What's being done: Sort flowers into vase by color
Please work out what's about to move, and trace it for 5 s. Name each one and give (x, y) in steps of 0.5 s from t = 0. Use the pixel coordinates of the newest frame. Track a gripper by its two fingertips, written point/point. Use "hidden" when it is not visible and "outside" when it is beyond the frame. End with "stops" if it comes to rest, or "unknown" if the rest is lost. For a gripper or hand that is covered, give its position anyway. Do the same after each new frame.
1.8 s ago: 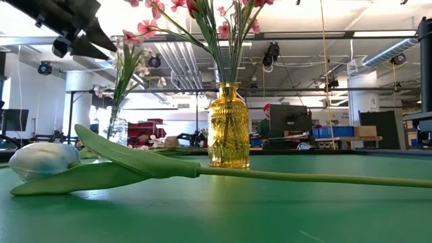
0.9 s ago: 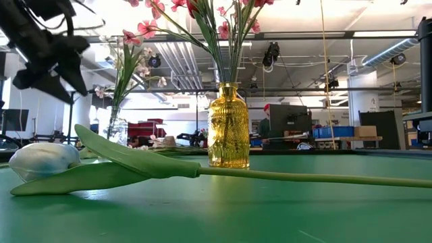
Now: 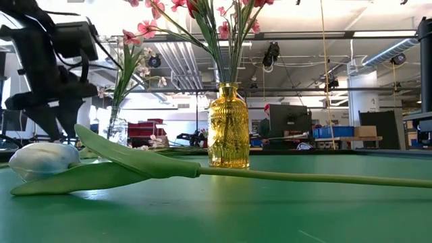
robot's left gripper: (57, 139)/(71, 137) (54, 154)/(67, 155) (52, 160)/(58, 161) (53, 160)/(56, 161) (46, 158)/(49, 158) (56, 136)/(59, 136) (59, 143)/(67, 144) (56, 151)/(64, 152) (59, 153)/(67, 154) (59, 155)/(66, 156) (59, 156)/(65, 157)

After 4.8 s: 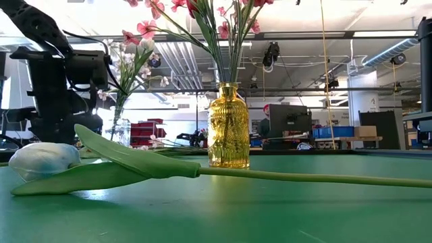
robot's left gripper: (59, 156)/(65, 157) (59, 156)/(65, 157) (62, 156)/(62, 156) (58, 157)/(58, 157) (45, 147)/(45, 147) (45, 143)/(46, 143) (46, 149)/(52, 150) (50, 151)/(56, 153) (44, 157)/(49, 159) (43, 158)/(48, 159) (43, 160)/(43, 160)

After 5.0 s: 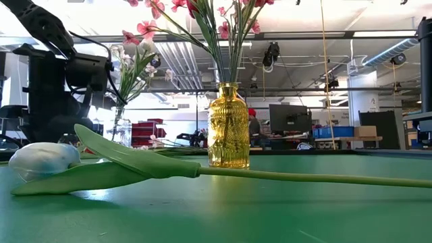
red tulip: (61, 155) (62, 154) (69, 150) (78, 142) (82, 133) (80, 138) (80, 138) (80, 138) (81, 138) (82, 138) hidden
robot's left gripper: (43, 160)/(43, 160) (35, 153)/(35, 153) (38, 148)/(38, 148) (46, 130)/(46, 130) (54, 95)/(54, 95) (87, 74)/(87, 74) (81, 104)/(81, 104) (79, 121)/(73, 115) (65, 134)/(49, 127) (43, 150)/(32, 148) (28, 123)/(28, 123)

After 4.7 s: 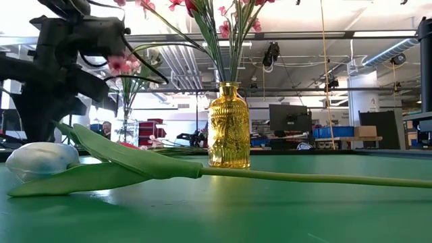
red tulip: (82, 138) hidden hidden hidden hidden hidden hidden hidden hidden hidden (226, 13)
robot's left gripper: (37, 146)/(33, 145) (43, 93)/(43, 93) outside outside outside outside outside outside outside outside outside

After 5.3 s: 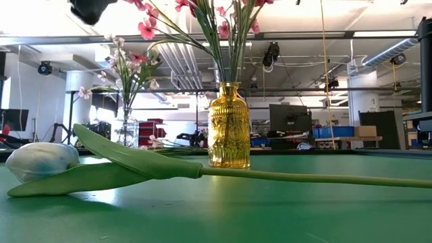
red tulip: (227, 17) (227, 22) (228, 28) (228, 31) (228, 33) (229, 35) (229, 37) (229, 38) (231, 38) (234, 39) (234, 41)
robot's left gripper: outside (122, 46)/(106, 29) (139, 60)/(125, 47) (141, 66)/(127, 54) (141, 66)/(127, 54) (139, 66)/(125, 53) (139, 70)/(124, 57) (139, 72)/(124, 59) stops

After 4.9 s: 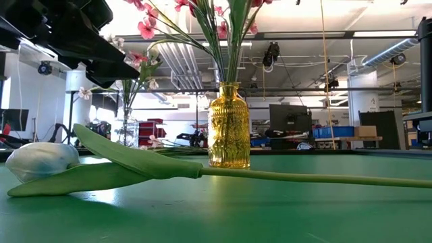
robot's left gripper: (137, 74)/(123, 60) (137, 75)/(123, 60) (136, 75)/(123, 60) (137, 75)/(123, 61) (137, 75)/(123, 61) (136, 76)/(123, 61) (122, 89)/(107, 71) (114, 95)/(98, 75) (108, 98)/(90, 76) (91, 106)/(72, 83) (91, 105)/(72, 83)
robot's right gripper: outside outside outside outside outside outside outside (299, 2)/(303, 17) (317, 18)/(311, 40) (284, 40)/(279, 70) (228, 91)/(233, 109)

